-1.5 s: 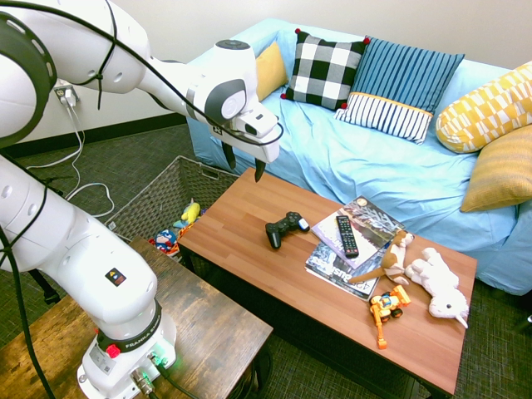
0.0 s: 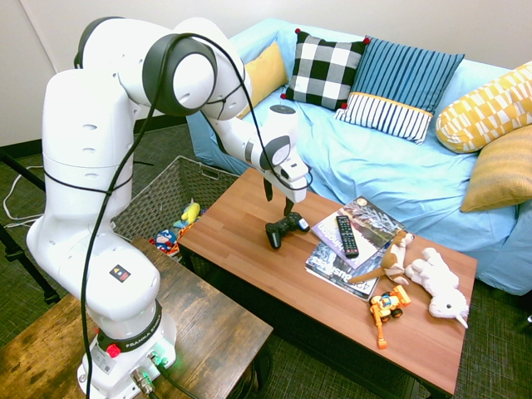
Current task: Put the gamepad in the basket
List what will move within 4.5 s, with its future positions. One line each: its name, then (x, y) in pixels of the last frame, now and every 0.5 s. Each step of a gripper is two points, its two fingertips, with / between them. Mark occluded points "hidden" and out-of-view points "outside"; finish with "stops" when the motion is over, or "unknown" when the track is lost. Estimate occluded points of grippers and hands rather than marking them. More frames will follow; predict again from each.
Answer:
black gamepad: (286, 228) (286, 228) (286, 228) (283, 224) (279, 218) (244, 192) (210, 170) (188, 173) (171, 189) (169, 201)
gripper: (286, 213)/(271, 199) (287, 227)/(275, 213) (289, 234)/(279, 219) (286, 236)/(277, 220) (283, 231)/(276, 221) (254, 193)/(246, 185) (209, 173)/(200, 167) (187, 172)/(178, 167) (173, 196)/(165, 191) (173, 204)/(165, 198)

